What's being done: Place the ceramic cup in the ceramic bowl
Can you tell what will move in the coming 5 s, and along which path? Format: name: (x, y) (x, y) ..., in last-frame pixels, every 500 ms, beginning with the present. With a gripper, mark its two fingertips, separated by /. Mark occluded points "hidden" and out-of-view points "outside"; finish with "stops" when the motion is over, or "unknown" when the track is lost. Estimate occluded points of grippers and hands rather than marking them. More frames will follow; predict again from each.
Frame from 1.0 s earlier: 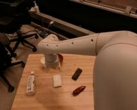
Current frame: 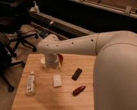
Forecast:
robot's right gripper: (48, 72)/(62, 71) (48, 72)/(62, 71) (48, 72)/(62, 71) (48, 72)/(62, 71) (50, 67)/(62, 63) (47, 61)/(58, 56) (44, 59)/(54, 53) (40, 62)/(49, 56) (36, 64)/(45, 58) (37, 66)/(46, 59) (40, 66)/(46, 61)

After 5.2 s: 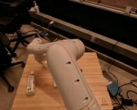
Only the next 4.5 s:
white ceramic cup: (46, 62) (49, 58) (51, 54) (57, 53) (60, 52) (59, 53) (58, 54) (57, 56) (57, 57) (57, 57)
robot's right gripper: (42, 65)/(45, 62) (43, 60)/(44, 59) (46, 54)/(47, 54) (53, 53)/(54, 53) (57, 54)/(58, 54) (55, 55)/(56, 54) (54, 56)/(56, 55) (50, 60)/(59, 56) (49, 60)/(60, 55) (47, 59)/(59, 53)

